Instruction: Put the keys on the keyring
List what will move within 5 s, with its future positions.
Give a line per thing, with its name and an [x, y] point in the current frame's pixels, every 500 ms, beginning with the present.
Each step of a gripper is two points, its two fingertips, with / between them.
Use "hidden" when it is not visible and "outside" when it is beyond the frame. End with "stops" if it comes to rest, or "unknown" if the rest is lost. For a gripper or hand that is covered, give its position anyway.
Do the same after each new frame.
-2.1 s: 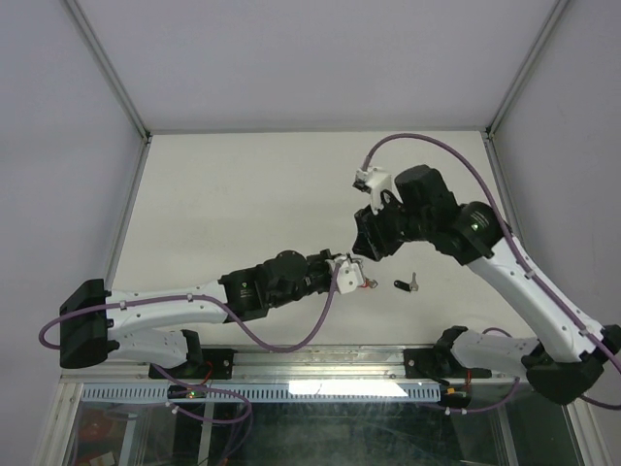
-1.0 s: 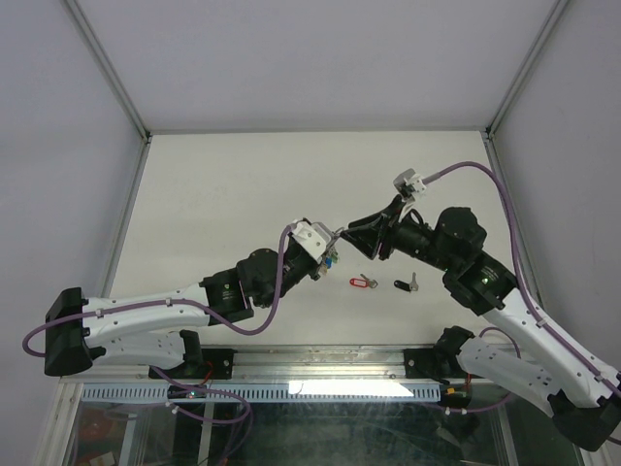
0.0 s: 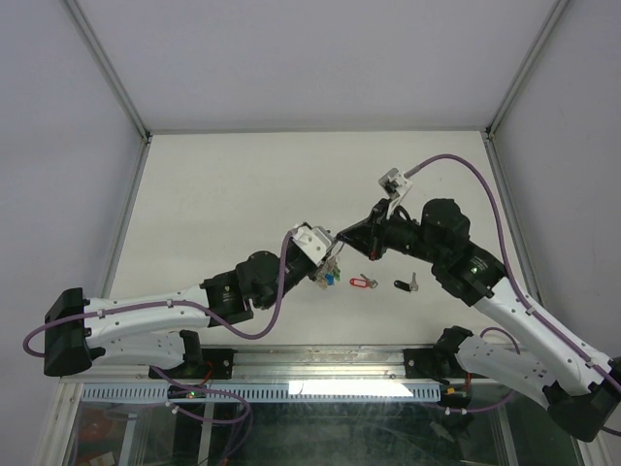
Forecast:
keyring with coloured tagged keys: [329, 267] [328, 262] [327, 268] [326, 268] [327, 268] [299, 252] [279, 235] [269, 231] [258, 226] stops
robot's left gripper: [331, 232]/[337, 239] [333, 231]/[338, 237] [341, 239]/[342, 241] [340, 242]/[341, 244] [335, 243]/[337, 245] [296, 214]/[298, 215] [285, 207]/[287, 208] [266, 198]/[268, 199] stops
robot's right gripper: [338, 234]/[338, 234] [339, 234]/[339, 234] [338, 237]/[338, 237] [339, 234]/[342, 231] [354, 221]/[361, 218] [365, 252]/[376, 251] [364, 250]/[373, 244] [365, 262]/[368, 256] [372, 281]/[373, 273] [368, 286]/[369, 278] [367, 284]/[368, 282]

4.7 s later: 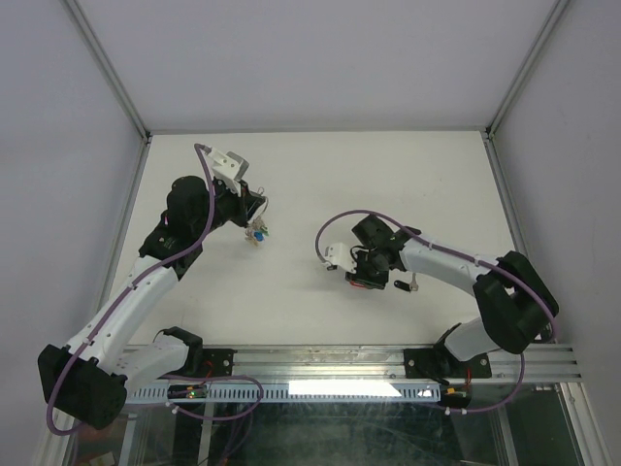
key with red tag: [363, 282] [366, 285] [370, 289] [371, 289] [371, 289] [362, 286] [349, 288] [349, 288] [349, 285] [344, 266] [333, 252]
robot's right gripper: [368, 287]/[368, 280] [367, 282]/[367, 282] [361, 272]/[361, 272] [371, 284]/[372, 274] [371, 289]/[372, 279] [359, 284]/[359, 284] [345, 267]/[345, 267] [345, 279]/[353, 270] [346, 282]/[349, 278] [348, 273]/[348, 273] [339, 245]/[339, 245]

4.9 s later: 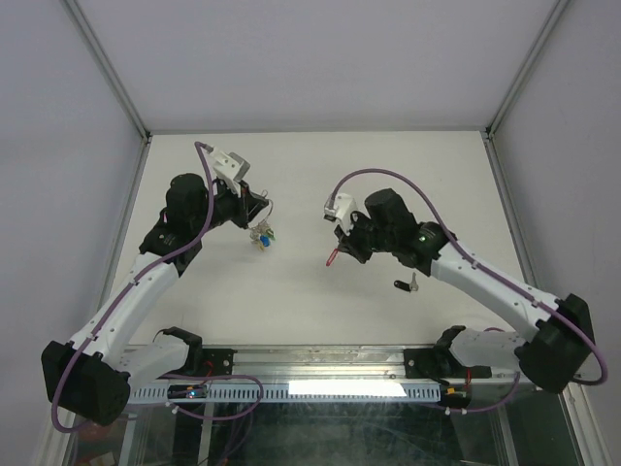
keyring with coloured tagged keys: [263, 229] [273, 231] [277, 224] [283, 223] [294, 229] [302, 234] [292, 226] [297, 228] [297, 230] [293, 227] [298, 237]
key with red tag: [334, 253] [329, 241] [321, 222] [316, 210] [311, 204] [307, 203] [307, 200] [307, 197] [308, 196] [310, 196] [314, 204]
robot's left gripper: [266, 199]/[267, 200] [286, 208]/[287, 209] [297, 200]/[298, 203] [302, 188]/[304, 190] [303, 189]/[304, 191] [305, 190]/[307, 192] [306, 191]/[308, 193] [305, 191]/[307, 193] [304, 190]/[306, 192] [307, 192]/[308, 194] [309, 200]/[310, 202]
robot's right gripper: [338, 247]/[338, 247] [327, 238]/[327, 238] [319, 214]/[319, 214] [317, 208]/[317, 208] [312, 196]/[312, 196] [307, 195]/[307, 195] [307, 193]/[307, 193] [307, 190]/[307, 190] [309, 186]/[309, 186] [311, 182]/[311, 182] [313, 189]/[313, 189]

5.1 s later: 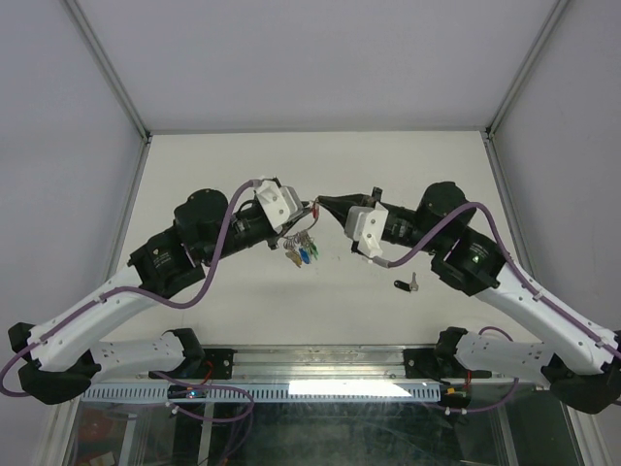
keyring with coloured tagged keys: [302, 243] [302, 259] [300, 259] [302, 263] [305, 267] [304, 261] [298, 243] stops
key with red tag: [315, 209] [324, 229] [325, 233] [323, 236] [325, 239] [324, 235] [311, 214] hidden hidden hidden [311, 209]
robot's left gripper: [311, 207]/[312, 209] [318, 230]/[319, 232] [320, 235]/[321, 238] [322, 238]/[322, 241] [321, 241]/[322, 243] [320, 234]/[321, 237] [306, 212]/[308, 214] [305, 206]/[307, 208] [305, 206]/[307, 208] [305, 206]/[307, 207] [297, 202]/[308, 212]
robot's right gripper: [318, 197]/[318, 197] [326, 218]/[326, 218] [326, 220]/[326, 220] [317, 224]/[318, 219] [323, 231]/[325, 218] [330, 233]/[333, 217] [327, 211]/[338, 202] [308, 201]/[315, 199] [301, 196]/[305, 195] stops

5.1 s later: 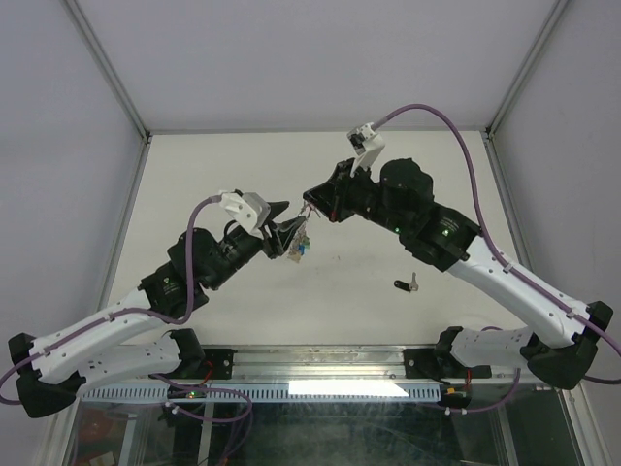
keyring with coloured tagged keys: [300, 240] [313, 233] [311, 236] [305, 242] [300, 257] [298, 250] [304, 254] [315, 266] [305, 258] [291, 249] [290, 249]
key with red tag: [311, 209] [320, 202] [324, 205] [324, 218] [304, 265] [304, 256] [314, 258] [332, 267] [322, 255] [310, 237] [310, 236]
robot's left gripper: [291, 203]/[305, 216] [295, 207]/[312, 225] [315, 217]/[317, 220] [313, 227]/[314, 228] [306, 243]/[307, 245] [304, 238]/[305, 240] [317, 245]/[318, 246] [315, 258]/[316, 259] [289, 235]/[291, 236] [241, 214]/[253, 213] [278, 230]/[299, 240]
robot's right gripper: [306, 192]/[306, 192] [320, 185]/[320, 185] [317, 186]/[317, 186] [331, 190]/[331, 190] [346, 198]/[350, 197] [344, 210]/[371, 204] [342, 221]/[374, 210] [343, 230]/[375, 219] [341, 242]/[372, 231] [343, 247]/[374, 236] [352, 250]/[384, 241]

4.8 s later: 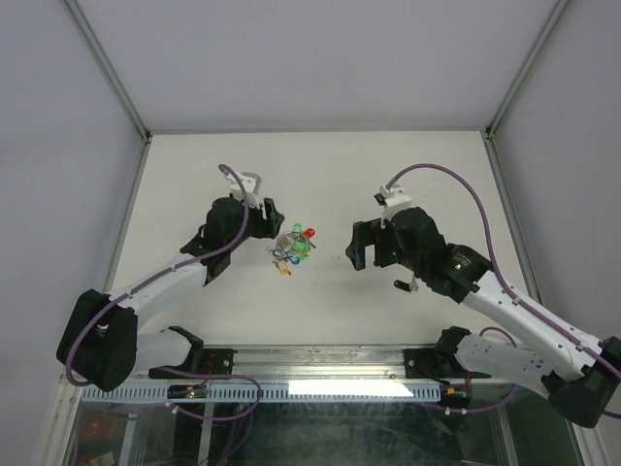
keyring with coloured tagged keys: [290, 249] [290, 249] [290, 249] [290, 249] [290, 249] [290, 249] hidden [290, 249] [290, 248] [290, 245] [308, 250]
robot's left gripper: [263, 212]/[282, 216] [284, 247]/[303, 260] [236, 209]/[272, 217] [193, 240]/[228, 233] [211, 238]/[245, 232] [268, 245]/[296, 258] [290, 244]/[307, 260] [292, 247]/[303, 260] [293, 249]/[300, 258] [298, 252]/[298, 254] [314, 239]/[315, 240]
robot's right gripper: [348, 250]/[380, 240] [360, 244]/[393, 240] [409, 225]/[443, 220] [407, 238]/[442, 234] [404, 242]/[439, 236] [397, 245]/[431, 239] [394, 246]/[428, 239] stops

